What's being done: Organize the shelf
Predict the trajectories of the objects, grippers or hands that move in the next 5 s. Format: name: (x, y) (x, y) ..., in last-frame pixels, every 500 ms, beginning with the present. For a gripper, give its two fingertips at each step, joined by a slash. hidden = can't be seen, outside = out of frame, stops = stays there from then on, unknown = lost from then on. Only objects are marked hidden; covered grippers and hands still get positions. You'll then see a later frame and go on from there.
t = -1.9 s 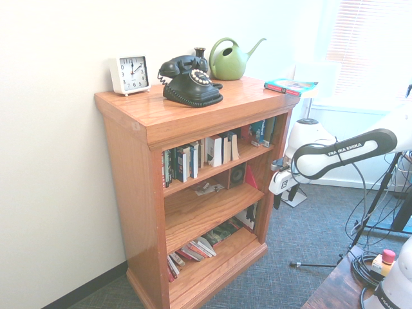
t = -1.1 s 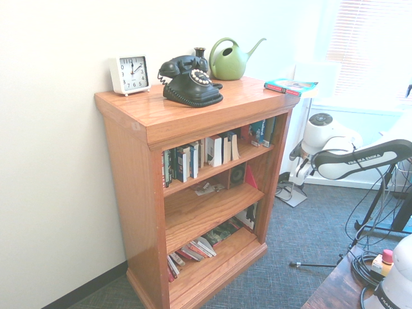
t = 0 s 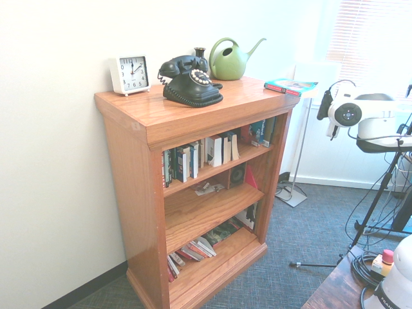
teal and red book: (291, 87) (291, 87) (291, 87) (291, 87) (291, 87) (290, 87) (288, 84) (301, 79) (319, 89) (303, 121) (287, 141)
robot gripper: (328, 118)/(333, 101) (313, 106)/(319, 88) (302, 98)/(306, 80) (302, 98)/(306, 80) (303, 94)/(305, 85) (303, 93)/(305, 86) (301, 89)/(304, 83) (312, 85)/(315, 80) (328, 98)/(333, 94) (311, 129)/(316, 125) (294, 149)/(299, 146)

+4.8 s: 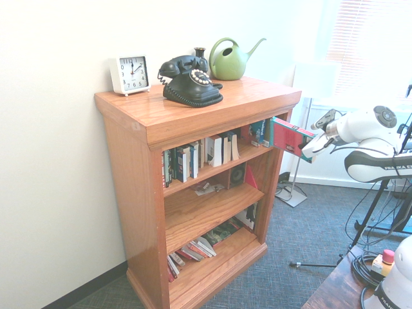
teal and red book: (293, 140) (277, 144) (264, 147) (258, 148) (254, 149) (251, 150) (247, 148) stops
robot gripper: (301, 147)/(306, 144) (284, 151)/(289, 148) (271, 154)/(275, 151) (263, 154)/(268, 151) (258, 155)/(263, 152) (253, 156)/(258, 152) (248, 154)/(252, 151) (242, 151)/(246, 147) (240, 148)/(248, 143) (239, 147)/(251, 140) (242, 150)/(254, 142)

